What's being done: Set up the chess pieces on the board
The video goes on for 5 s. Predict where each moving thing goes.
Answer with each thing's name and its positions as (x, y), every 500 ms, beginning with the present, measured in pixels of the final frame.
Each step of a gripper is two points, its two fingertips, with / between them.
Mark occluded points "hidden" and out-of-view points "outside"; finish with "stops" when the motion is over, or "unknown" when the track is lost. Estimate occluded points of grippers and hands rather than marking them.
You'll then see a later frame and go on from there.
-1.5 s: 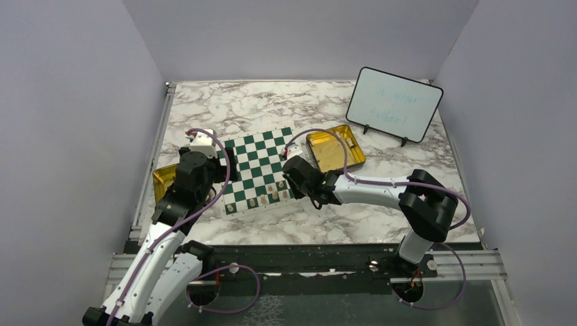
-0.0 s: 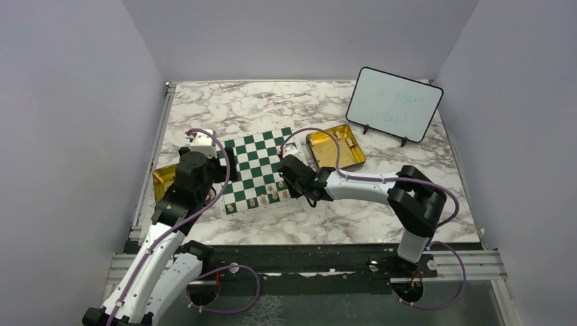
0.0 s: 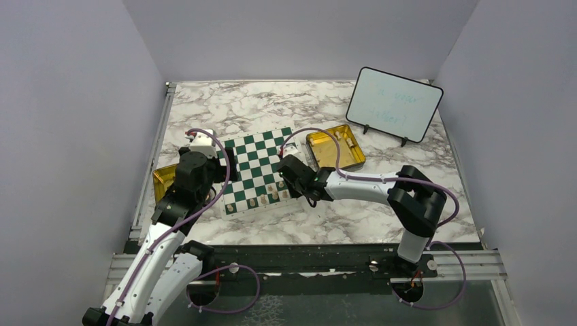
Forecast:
light wooden chess piece: (350, 143) hidden hidden hidden hidden hidden hidden hidden hidden (341, 149) (341, 150)
robot's right gripper: (291, 188)/(294, 186) (289, 188)/(296, 184) (292, 172)/(302, 168) (323, 138)/(333, 136) (332, 132)/(340, 131) (333, 131)/(340, 129) (333, 130)/(339, 129) (335, 131)/(338, 130) (333, 135)/(336, 135) (333, 142)/(337, 142) (335, 144)/(337, 143)

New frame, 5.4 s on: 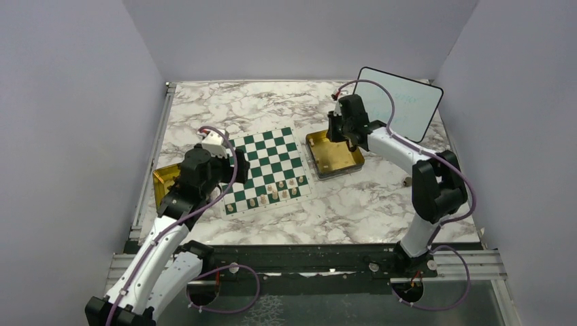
light wooden chess piece: hidden hidden (303, 171) (298, 177) (296, 179) (296, 179) (297, 171) (294, 167) stops
robot's left gripper: (223, 159)/(249, 163) (268, 164)/(283, 180) (286, 161)/(288, 188) (296, 163)/(294, 187) (301, 168)/(298, 186) (300, 174)/(299, 180) (299, 172)/(299, 176) (296, 168)/(298, 172) stops
robot's right gripper: (328, 136)/(331, 135) (311, 160)/(312, 160) (306, 169)/(306, 168) (300, 175)/(301, 174) (298, 177)/(299, 177) (298, 179)/(298, 178) (298, 173)/(300, 172) (298, 163)/(300, 162) stops

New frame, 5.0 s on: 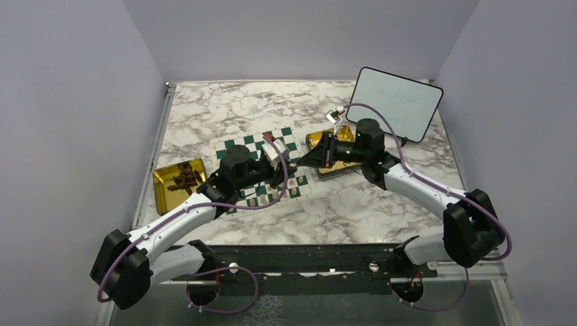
light wooden chess piece: (293, 165) (293, 165) hidden hidden hidden hidden hidden hidden hidden hidden (305, 190)
robot's left gripper: (295, 165)/(297, 168) (290, 162)/(299, 173) (278, 160)/(292, 175) (242, 146)/(266, 152) (231, 152)/(256, 155) (217, 152)/(244, 154) (216, 152)/(244, 153) (216, 151)/(243, 153) (216, 151)/(243, 153) (217, 152)/(244, 153) (228, 156)/(253, 158)
robot's right gripper: (297, 162)/(299, 162) (298, 163)/(299, 163) (310, 164)/(312, 163) (310, 175)/(312, 174) (305, 183)/(308, 182) (304, 185)/(307, 184) (304, 186)/(307, 185) (304, 187)/(306, 186) (302, 187)/(307, 185) (300, 183)/(308, 180) (315, 157)/(321, 155)

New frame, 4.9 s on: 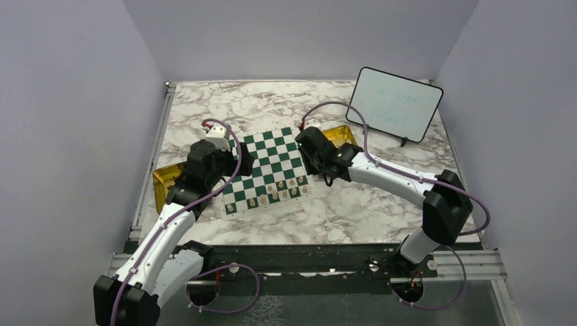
robot's left gripper: (227, 154)/(253, 157) (233, 158)/(258, 161) (234, 159)/(258, 162) (234, 159)/(258, 162) (232, 158)/(257, 161) (231, 158)/(256, 161) (230, 159)/(255, 161) (230, 158)/(255, 161) (230, 159)/(255, 162) (232, 160)/(256, 162) (252, 152)/(268, 152)
robot's right gripper: (309, 164)/(316, 162) (336, 143)/(344, 141) (344, 148)/(351, 145) (346, 145)/(353, 143) (344, 143)/(351, 141) (338, 145)/(345, 143) (337, 145)/(344, 144) (339, 146)/(344, 145) (340, 145)/(344, 145) (343, 144)/(347, 143) (337, 142)/(341, 141)

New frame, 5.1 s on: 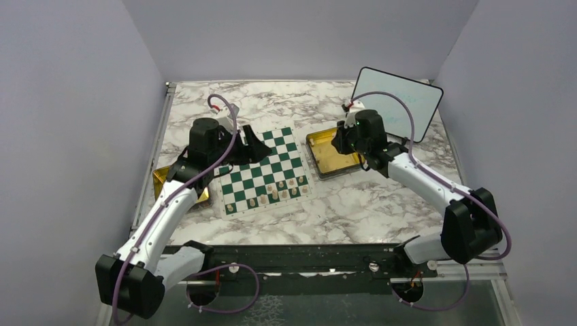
light wooden chess piece: hidden (301, 152) (296, 156) (292, 158) (290, 160) (288, 161) (275, 165) (256, 178) hidden hidden hidden
robot's left gripper: (256, 151)/(271, 150) (275, 148)/(285, 145) (283, 151)/(289, 148) (286, 151)/(290, 149) (290, 154)/(292, 153) (289, 157)/(290, 156) (271, 155)/(272, 155) (250, 179)/(251, 179) (236, 189)/(238, 189) (236, 196)/(237, 196) (235, 197)/(236, 196)
robot's right gripper: (333, 142)/(336, 141) (306, 154)/(308, 151) (298, 160)/(300, 156) (294, 161)/(296, 158) (292, 163)/(293, 160) (288, 169)/(297, 156) (298, 167)/(319, 157) (305, 169)/(327, 162) (310, 169)/(333, 162) stops

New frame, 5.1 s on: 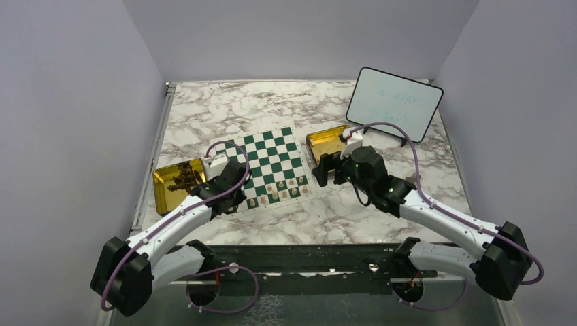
robot's left gripper: (235, 196)/(237, 196) (237, 199)/(238, 199) (238, 199)/(239, 198) (238, 199)/(240, 198) (238, 200)/(241, 199) (237, 200)/(243, 198) (239, 180)/(258, 175) (242, 157)/(269, 158) (237, 159)/(261, 159) (232, 164)/(255, 164) (232, 161)/(254, 161)
robot's right gripper: (313, 169)/(337, 161) (314, 170)/(337, 162) (314, 170)/(337, 162) (314, 170)/(337, 162) (314, 171)/(337, 163) (314, 172)/(337, 164) (316, 168)/(340, 163) (317, 156)/(341, 152) (322, 142)/(329, 141) (313, 142)/(319, 141) (310, 145)/(315, 144)

